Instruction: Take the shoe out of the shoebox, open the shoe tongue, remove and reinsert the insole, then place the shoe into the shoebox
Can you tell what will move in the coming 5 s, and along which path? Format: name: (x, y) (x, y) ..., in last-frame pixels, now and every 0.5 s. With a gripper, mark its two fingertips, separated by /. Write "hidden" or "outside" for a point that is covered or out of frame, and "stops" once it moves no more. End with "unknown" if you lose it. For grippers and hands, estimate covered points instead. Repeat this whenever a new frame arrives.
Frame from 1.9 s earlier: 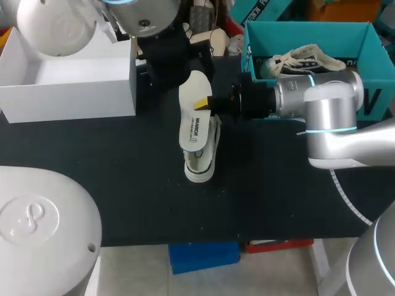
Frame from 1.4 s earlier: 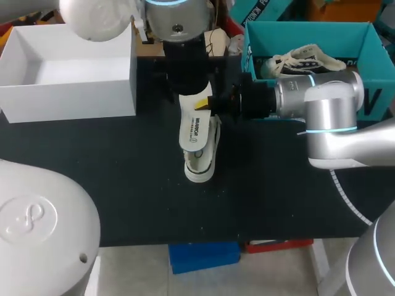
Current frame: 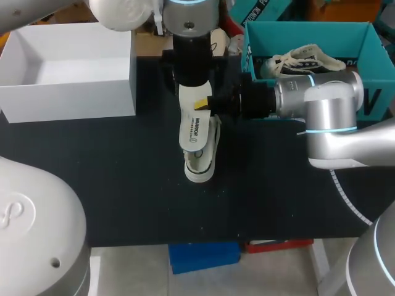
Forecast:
robot's left gripper: (215, 93)/(179, 93) (211, 71)/(177, 72) (211, 56)/(179, 59) (215, 62)/(181, 64) (210, 88)/(174, 90) (203, 102)/(166, 108) (187, 93)/(155, 109) (183, 90)/(156, 111) (172, 92)/(151, 113) (159, 104)/(151, 125) (157, 111)/(155, 134)

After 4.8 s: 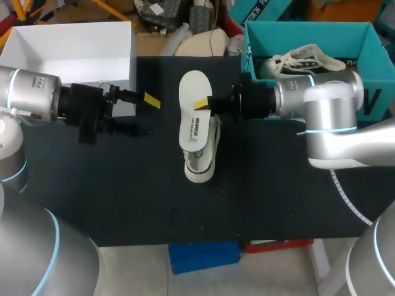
white insole: (195, 111) (195, 111) (195, 111) (195, 111) (195, 111) (195, 111) (196, 113) (185, 130) (176, 141) (171, 155) (169, 171)
robot's left gripper: (159, 106)/(153, 129) (164, 114)/(163, 134) (179, 116)/(178, 129) (188, 117)/(188, 125) (195, 117)/(195, 122) (197, 118)/(197, 119) (198, 119)/(197, 121) (187, 135)/(186, 137) (175, 148)/(174, 149) (174, 159)/(173, 160) (170, 176)/(169, 177)
robot's right gripper: (193, 107)/(193, 109) (193, 107)/(193, 109) (193, 107)/(193, 109) (193, 107)/(193, 109) (193, 107)/(193, 109) (193, 107)/(194, 109) (197, 104)/(198, 110) (217, 110)/(226, 125) (237, 118)/(251, 131) (243, 125)/(261, 135) (258, 141)/(282, 151)

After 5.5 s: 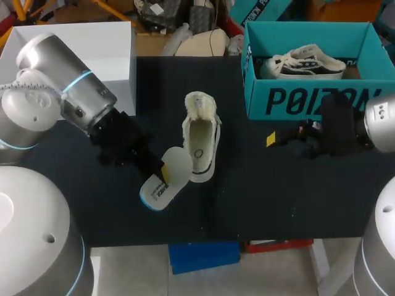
white insole: (167, 178) (180, 169) (191, 160) (199, 152) (199, 152) (199, 151) (200, 148) (201, 143) stops
robot's left gripper: (168, 182)/(166, 183) (180, 176)/(178, 177) (191, 164)/(190, 166) (199, 158)/(198, 159) (203, 151)/(197, 158) (200, 155)/(190, 164) (191, 165)/(190, 166) (194, 156)/(193, 157) (198, 151)/(197, 153) (198, 159)/(196, 160) (202, 143)/(186, 151)

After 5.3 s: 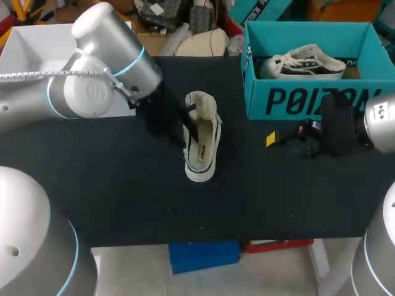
robot's left gripper: (200, 140)/(187, 146) (190, 152)/(190, 152) (193, 158)/(193, 158) (194, 164)/(194, 164) (203, 160)/(203, 160) (197, 121)/(197, 121) (187, 101)/(187, 101) (183, 87)/(183, 87) (191, 76)/(191, 76) (204, 79)/(204, 79) (216, 94)/(216, 94)

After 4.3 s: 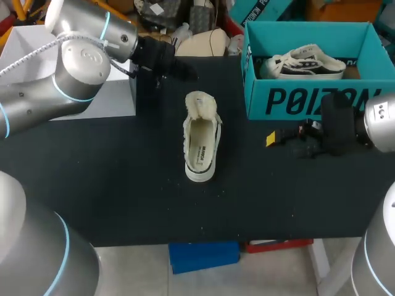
robot's left gripper: (199, 78)/(199, 78) (212, 88)/(212, 88) (220, 98)/(220, 98) (216, 110)/(216, 110) (210, 116)/(210, 116) (209, 121)/(209, 121) (214, 105)/(214, 105) (188, 96)/(188, 96) (194, 109)/(194, 109) (201, 120)/(201, 120) (199, 129)/(199, 129)

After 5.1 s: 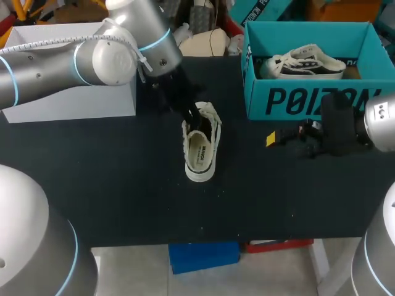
white insole: (201, 143) (201, 143) (201, 143) (201, 143) (201, 143) (201, 141) (203, 133) (204, 124) (190, 91) (161, 43) (109, 28)
black and white sneaker: (202, 141) (202, 141) (202, 141) (202, 141) (202, 141) (202, 139) (203, 130) (204, 121) (189, 88) (158, 40) (104, 26)
robot's left gripper: (199, 127)/(199, 127) (187, 112)/(183, 113) (186, 123)/(173, 125) (188, 130)/(177, 131) (190, 139)/(179, 140) (191, 143)/(181, 144) (189, 143)/(188, 143) (190, 130)/(189, 130) (197, 94)/(196, 94) (150, 49)/(149, 50) (69, 37)/(68, 38)

